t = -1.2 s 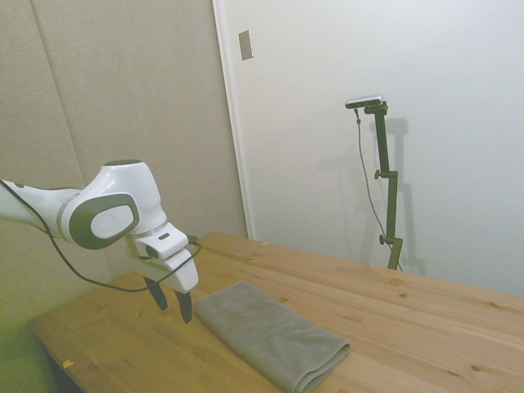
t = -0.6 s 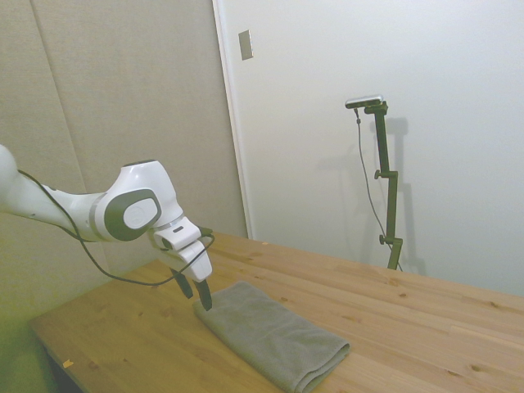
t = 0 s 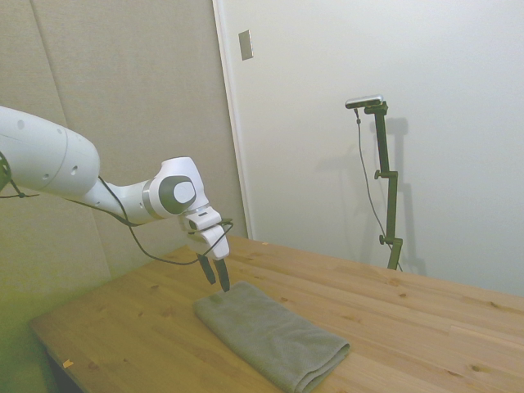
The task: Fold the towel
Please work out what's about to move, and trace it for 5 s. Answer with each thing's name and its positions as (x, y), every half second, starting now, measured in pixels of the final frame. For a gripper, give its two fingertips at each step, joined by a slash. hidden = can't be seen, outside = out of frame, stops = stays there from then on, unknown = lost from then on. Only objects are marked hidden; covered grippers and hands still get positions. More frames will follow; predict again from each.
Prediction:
gripper: (226, 288)/(214, 281) (216, 284)/(205, 281) (222, 291)/(210, 291) (225, 294)/(213, 293) (233, 295)/(222, 299) (235, 295)/(224, 300) (235, 300)/(226, 304) (233, 305)/(230, 306) (237, 296)/(237, 296) (240, 288)/(240, 288) (239, 284)/(239, 284)

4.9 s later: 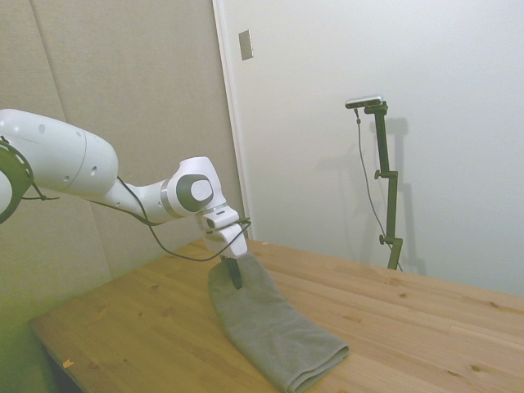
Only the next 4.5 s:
gray towel: (273, 326) (272, 324) (271, 323) (272, 324) (275, 330) (284, 342) (297, 346) (298, 349) stops
gripper: (239, 285)/(239, 285) (239, 278)/(238, 278) (243, 273)/(243, 273) (249, 282)/(249, 282) (259, 298)/(258, 298) (276, 329)/(276, 328) (295, 330)/(295, 329) (298, 334)/(298, 333) (299, 322)/(288, 308) (264, 301)/(247, 285)

